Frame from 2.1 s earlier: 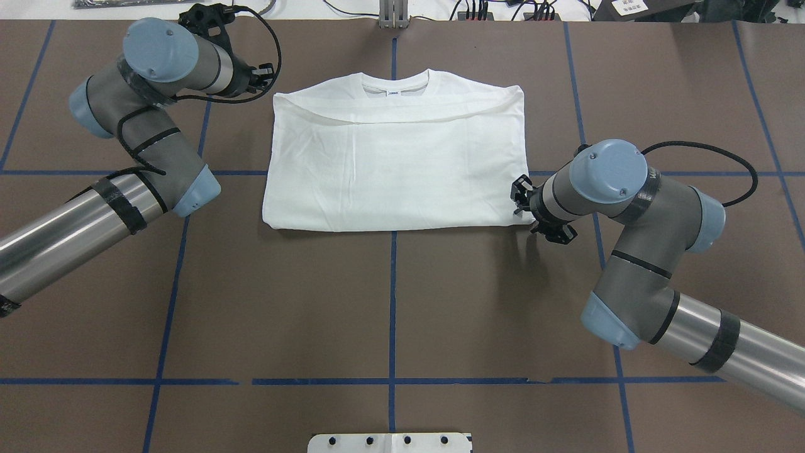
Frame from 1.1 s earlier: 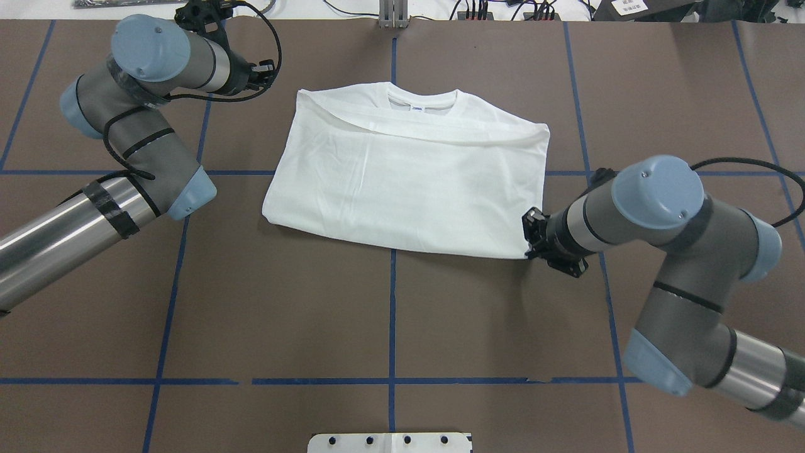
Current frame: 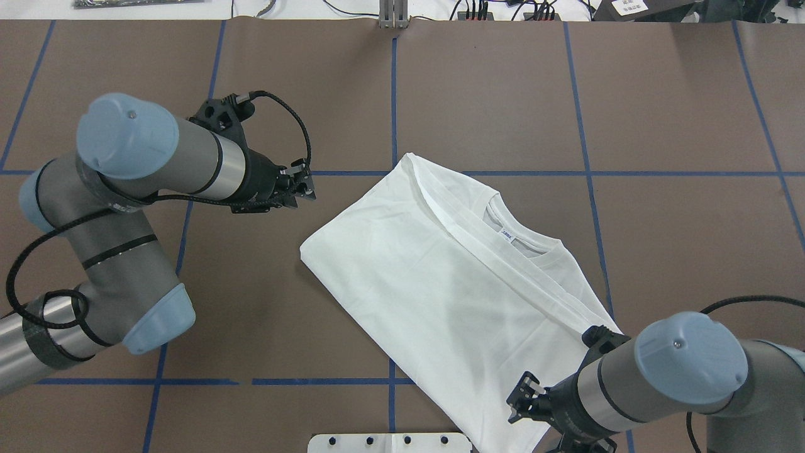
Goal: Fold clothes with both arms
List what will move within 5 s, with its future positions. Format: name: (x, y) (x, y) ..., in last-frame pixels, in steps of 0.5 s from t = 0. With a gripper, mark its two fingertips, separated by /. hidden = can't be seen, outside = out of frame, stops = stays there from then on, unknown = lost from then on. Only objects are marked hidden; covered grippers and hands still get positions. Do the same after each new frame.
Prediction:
white t-shirt: (464, 301) (464, 301) (464, 301) (459, 297) (428, 274) (406, 253) (388, 233) (372, 216) stops
robot's left gripper: (298, 205)/(314, 198) (309, 268)/(331, 259) (307, 275)/(328, 267) (306, 265)/(322, 258) (295, 205)/(295, 205) (291, 115)/(292, 115) (294, 91)/(302, 88) (285, 98)/(299, 92) (255, 109)/(270, 103) (247, 113)/(261, 108) (246, 113)/(261, 108)
robot's right gripper: (514, 418)/(545, 445) (533, 283)/(573, 326) (541, 245)/(579, 286) (543, 245)/(581, 285) (544, 244)/(582, 284) (537, 236)/(575, 276) (516, 230)/(554, 270) (467, 269)/(511, 298) (431, 306)/(483, 306) (419, 307)/(465, 291) (429, 309)/(473, 289)

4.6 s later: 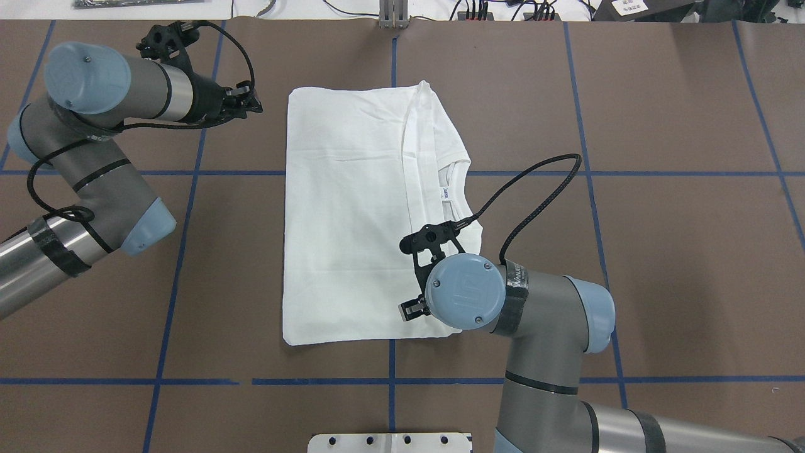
robot's left gripper: (247, 113)/(261, 108) (246, 113)/(260, 108) (246, 113)/(260, 108) (247, 111)/(261, 106) (245, 112)/(260, 106) (243, 112)/(258, 107) (242, 113)/(256, 108) (240, 114)/(255, 108) (241, 114)/(255, 108) (241, 113)/(256, 107) (233, 146)/(248, 138)
robot's right gripper: (419, 307)/(466, 290) (432, 309)/(476, 290) (476, 316)/(521, 297) (459, 316)/(509, 314) (433, 311)/(476, 340) (438, 311)/(469, 350) (442, 310)/(470, 347) (443, 310)/(470, 343) (444, 314)/(463, 338) (449, 324)/(451, 326) (448, 322)/(450, 325)

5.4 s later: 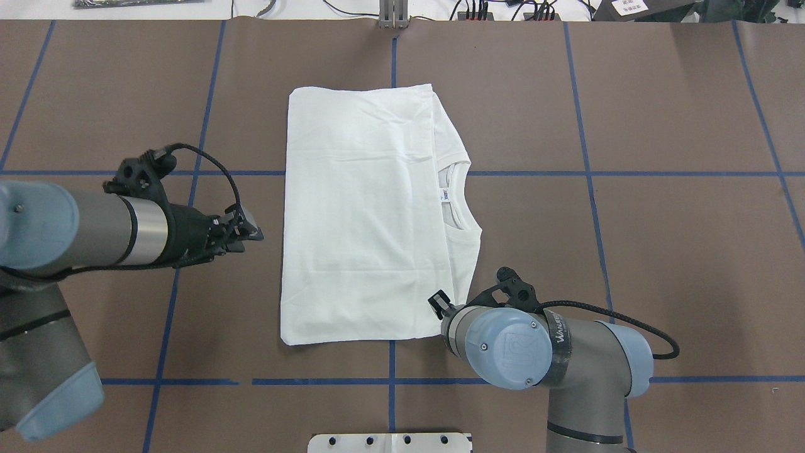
white t-shirt: (372, 216) (372, 216) (372, 216) (372, 216) (372, 216) (376, 229) (384, 260) (387, 268) (387, 252) (387, 226) (381, 211)
robot's left gripper: (245, 244)/(261, 234) (270, 302)/(288, 289) (271, 327)/(296, 311) (277, 347)/(299, 332) (289, 340)/(290, 339) (297, 345)/(298, 345) (314, 388)/(315, 387) (319, 403)/(320, 402) (308, 322)/(309, 321) (308, 231)/(309, 230) (294, 181)/(295, 181)
robot's right gripper: (448, 323)/(449, 325) (448, 323)/(449, 326) (447, 323)/(448, 326) (446, 323)/(448, 326) (446, 323)/(448, 326) (451, 331)/(452, 333) (461, 375)/(463, 378) (478, 378)/(480, 380) (467, 292)/(469, 295) (464, 215)/(466, 217) (444, 167)/(445, 169)

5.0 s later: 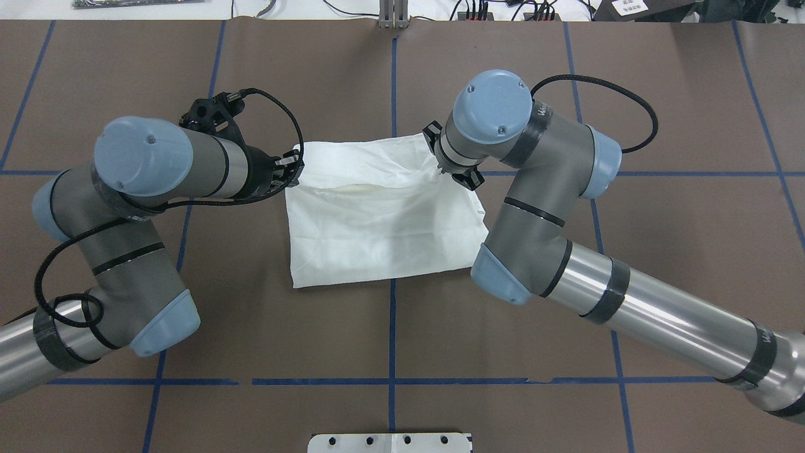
white t-shirt: (381, 211) (375, 198) (374, 188) stops
robot's left gripper: (294, 182)/(295, 181) (300, 156)/(301, 156) (293, 137)/(296, 136) (266, 111)/(284, 102) (230, 105)/(250, 102) (132, 95)/(153, 100) outside/(9, 103) outside outside stops
robot's right gripper: (444, 168)/(446, 170) (431, 146)/(433, 148) (432, 135)/(434, 137) (453, 101)/(476, 122) (533, 96)/(572, 118) (683, 102)/(728, 115) outside outside outside outside outside

